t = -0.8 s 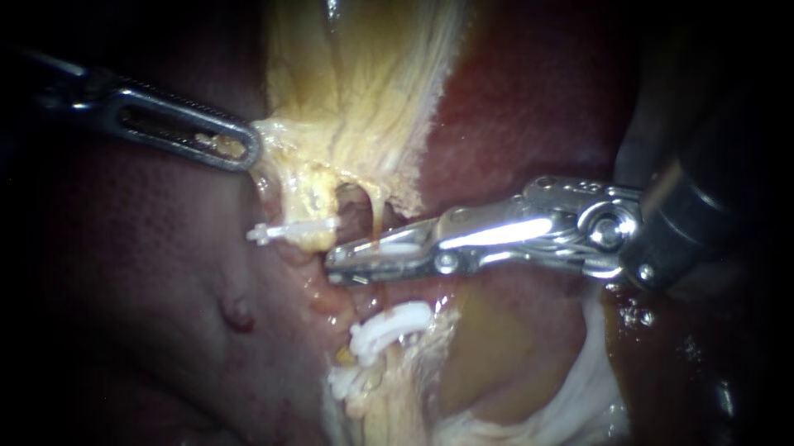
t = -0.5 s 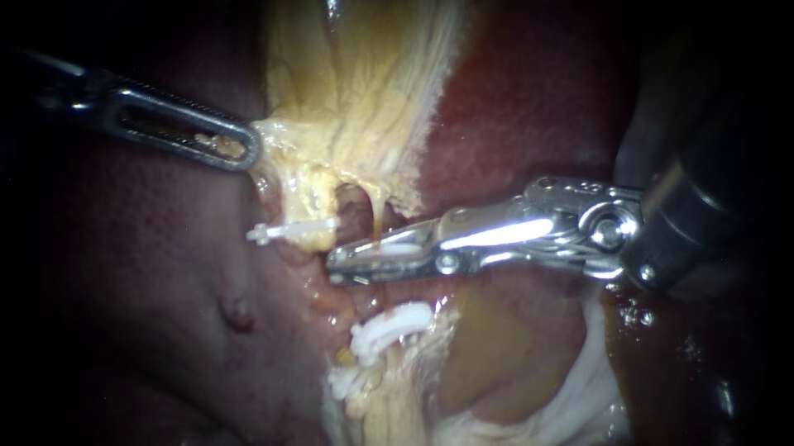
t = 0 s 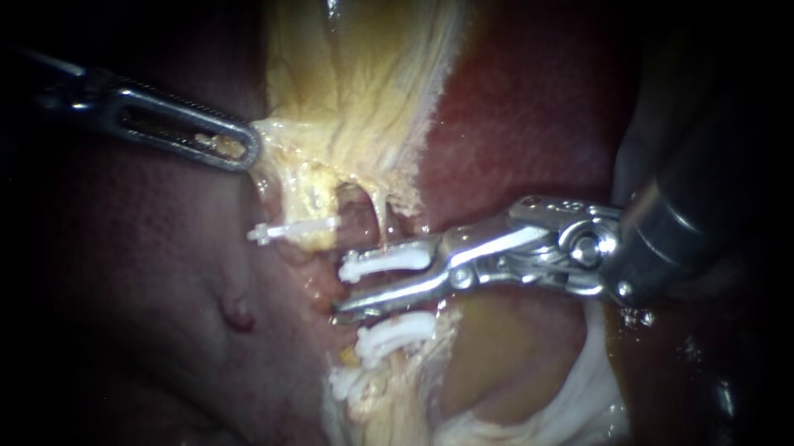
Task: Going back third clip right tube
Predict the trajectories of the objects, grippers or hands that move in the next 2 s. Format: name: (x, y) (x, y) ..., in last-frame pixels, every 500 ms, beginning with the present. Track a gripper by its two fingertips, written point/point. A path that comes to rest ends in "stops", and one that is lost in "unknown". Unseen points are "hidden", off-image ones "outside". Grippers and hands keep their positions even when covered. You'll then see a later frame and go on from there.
white surgical clip: (386, 261) (381, 253) (376, 244) stops
right gripper: (344, 261)/(334, 313) (366, 238)/(359, 300) (388, 214)/(383, 287) (434, 214)/(435, 291) (490, 199)/(494, 280)

